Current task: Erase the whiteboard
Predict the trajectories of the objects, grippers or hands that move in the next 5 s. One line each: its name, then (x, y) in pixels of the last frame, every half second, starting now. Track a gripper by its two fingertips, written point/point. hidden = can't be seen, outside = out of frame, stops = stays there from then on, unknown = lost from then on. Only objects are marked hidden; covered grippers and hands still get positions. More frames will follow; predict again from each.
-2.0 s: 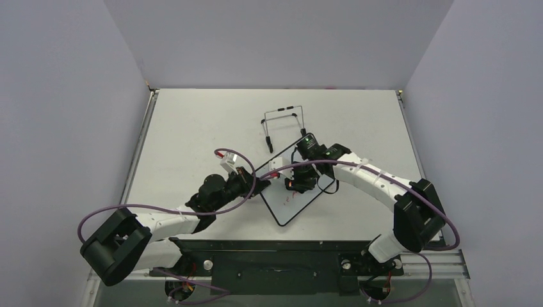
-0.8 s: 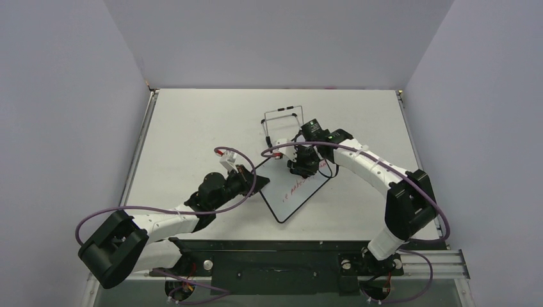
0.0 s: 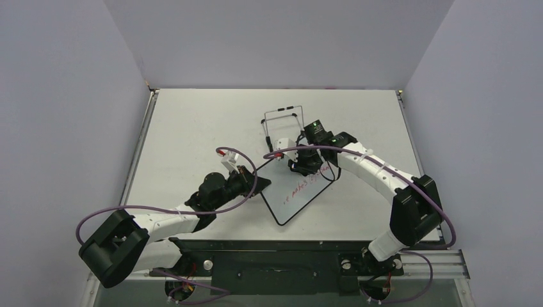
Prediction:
blue and black eraser: (302, 171) (305, 179) (296, 180) (303, 171) (308, 178) (308, 175) (308, 173) (308, 172) (311, 171) (308, 175) (312, 166)
robot's right gripper: (300, 171)/(300, 168) (305, 180)/(305, 177) (295, 180)/(295, 177) (304, 171)/(304, 168) (307, 183)/(307, 180) (304, 176)/(304, 173) (311, 173)/(311, 171) (308, 174)/(309, 171) (306, 165)/(307, 163) (315, 178)/(315, 175) (311, 173)/(311, 170)

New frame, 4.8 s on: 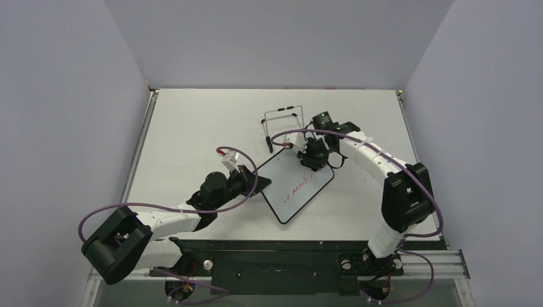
blue and black eraser: (311, 165) (316, 170) (314, 170) (311, 165) (316, 167) (317, 169) (317, 163) (315, 163) (323, 168) (322, 171) (323, 161)
robot's right gripper: (310, 166)/(311, 164) (315, 171)/(316, 168) (307, 170)/(308, 167) (311, 163)/(312, 160) (315, 173)/(316, 171) (313, 163)/(314, 160) (321, 172)/(322, 170) (313, 169)/(314, 166) (321, 164)/(322, 162) (323, 174)/(324, 172) (320, 164)/(321, 162)

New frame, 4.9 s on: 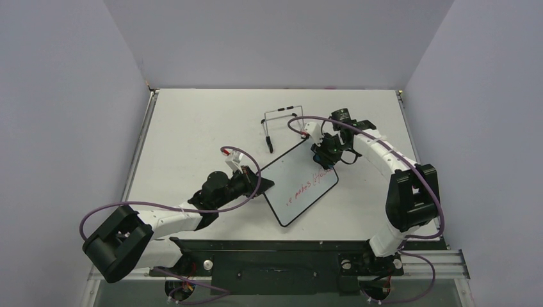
blue and black eraser: (323, 161) (321, 164) (321, 165) (325, 161) (327, 164) (328, 166) (330, 169) (329, 161) (319, 165) (304, 174) (297, 175)
robot's right gripper: (321, 163)/(322, 161) (322, 171)/(323, 169) (319, 171)/(320, 169) (322, 158)/(323, 156) (328, 175)/(329, 173) (327, 160)/(329, 158) (330, 179)/(331, 177) (325, 157)/(327, 155) (335, 174)/(336, 172) (322, 164)/(323, 162) (292, 187)/(292, 184)

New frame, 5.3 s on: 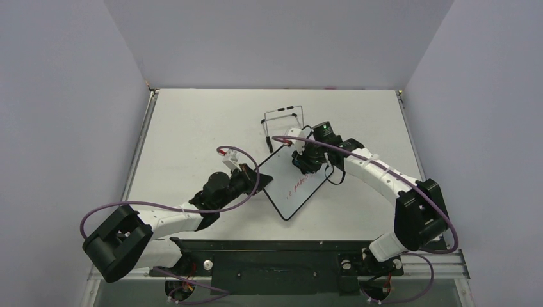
blue and black eraser: (303, 166) (294, 197) (293, 203) (293, 198) (291, 190) (291, 197) (296, 194) (297, 194) (297, 196) (297, 195) (300, 188)
robot's right gripper: (301, 168)/(302, 165) (295, 199)/(295, 196) (292, 203)/(292, 200) (295, 197)/(296, 194) (290, 197)/(290, 194) (297, 202)/(297, 199) (299, 188)/(299, 185) (296, 193)/(296, 190) (302, 195)/(302, 193) (301, 183)/(302, 180) (301, 197)/(302, 194)

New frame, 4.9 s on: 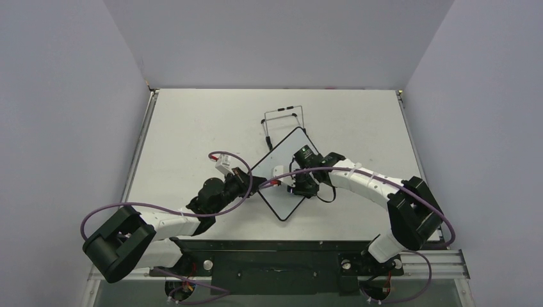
blue and black eraser: (300, 192) (300, 177) (294, 192) (297, 186) (302, 184) (305, 181) (304, 177) (302, 174) (302, 186) (307, 187) (306, 176)
robot's right gripper: (304, 194)/(304, 191) (301, 179)/(302, 177) (298, 194)/(298, 191) (307, 185)/(307, 183) (303, 179)/(304, 176) (306, 195)/(306, 193) (309, 180)/(310, 178) (301, 186)/(301, 183) (310, 195)/(311, 192) (307, 175)/(307, 172) (305, 193)/(305, 190)

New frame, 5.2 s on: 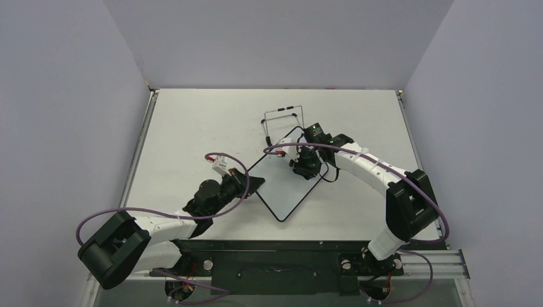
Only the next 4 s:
blue and black eraser: (303, 171) (304, 173) (305, 180) (301, 190) (301, 185) (302, 179) stops
robot's right gripper: (304, 174)/(304, 172) (305, 195)/(305, 193) (308, 185)/(309, 182) (305, 177)/(306, 174) (300, 190)/(301, 187) (309, 184)/(310, 182) (308, 171)/(309, 168) (304, 184)/(305, 182) (311, 183)/(312, 180)

